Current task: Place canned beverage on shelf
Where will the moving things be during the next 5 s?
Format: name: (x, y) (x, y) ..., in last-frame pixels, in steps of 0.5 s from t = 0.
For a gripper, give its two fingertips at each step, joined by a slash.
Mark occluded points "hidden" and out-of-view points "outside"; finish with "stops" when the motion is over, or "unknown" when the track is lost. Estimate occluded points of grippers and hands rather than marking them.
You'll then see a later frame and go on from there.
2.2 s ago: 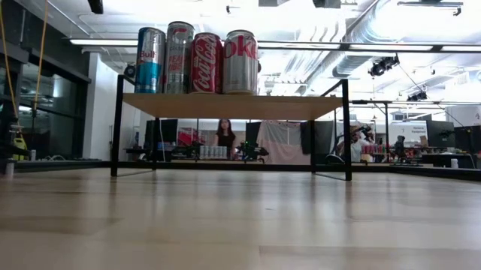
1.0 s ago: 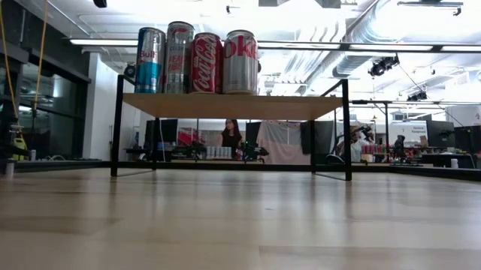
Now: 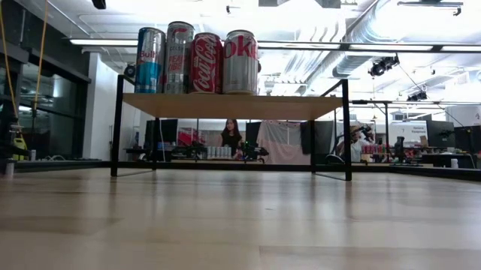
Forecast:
pink and white Spindrift can: hidden hidden hidden hidden hidden hidden (299, 54) (302, 37) (290, 8) (241, 6) (211, 3)
robot's right gripper: outside outside outside outside outside outside (298, 39)/(312, 52) (304, 24)/(313, 41) outside outside outside

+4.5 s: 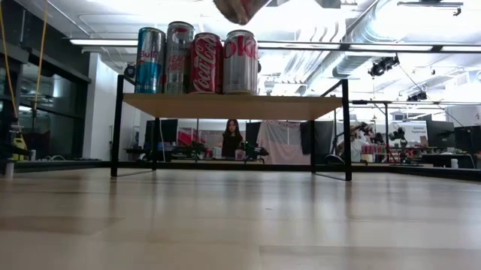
pink and white Spindrift can: (241, 6) (211, 3) (195, 4) (167, 5) hidden hidden hidden hidden (301, 49) (296, 56) (290, 64)
robot's right gripper: outside outside outside outside outside outside outside outside (285, 17)/(298, 40) (283, 48)/(299, 58) (269, 58)/(285, 68)

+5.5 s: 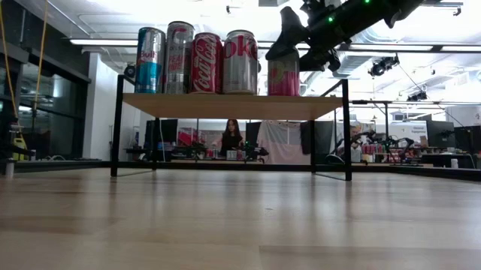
robot's right gripper: (268, 59)/(286, 70) (264, 53)/(284, 68) (270, 39)/(286, 52) (286, 11)/(298, 30) outside (304, 35)/(305, 37) (273, 57)/(273, 57) (271, 63)/(271, 63) (298, 61)/(298, 61) (308, 68)/(308, 68) (299, 70)/(299, 70)

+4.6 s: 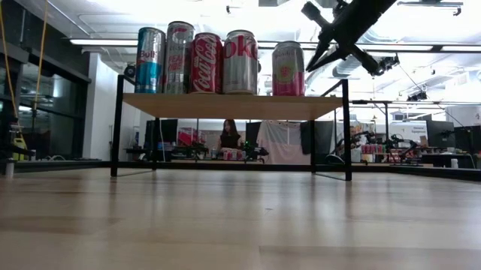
pink and white Spindrift can: (288, 70) (283, 70) (279, 70) (274, 69) (270, 69) stops
robot's right gripper: (307, 70)/(307, 70) (296, 73)/(296, 73) (287, 76)/(287, 76) (281, 73)/(281, 73) (313, 43)/(313, 43) (346, 44)/(346, 44) (360, 57)/(360, 57) (360, 57)/(360, 57) (360, 57)/(360, 57) outside outside

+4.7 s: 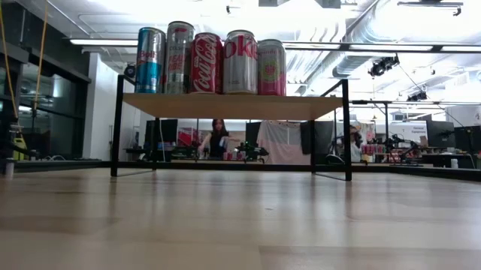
pink and white Spindrift can: hidden hidden (259, 13) (281, 13) (316, 12) hidden hidden hidden hidden hidden hidden
robot's right gripper: outside outside outside/(244, 16) outside/(247, 12) outside/(277, 20) outside/(310, 6) outside outside outside outside outside

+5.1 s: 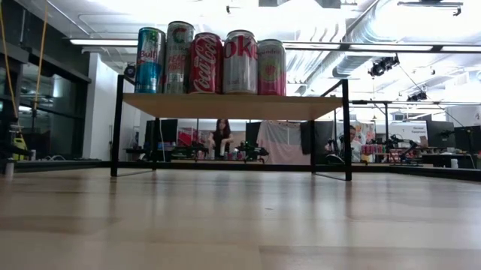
pink and white Spindrift can: hidden hidden (311, 8) (341, 17) (325, 31) (306, 55) (301, 66) (296, 77) (292, 79) stops
robot's right gripper: outside outside outside (345, 27)/(344, 52) (307, 27)/(317, 40) (282, 63)/(293, 71) (276, 80)/(286, 87) (280, 84)/(286, 91) (277, 88)/(282, 96) (277, 88)/(282, 97) (279, 90)/(284, 100)

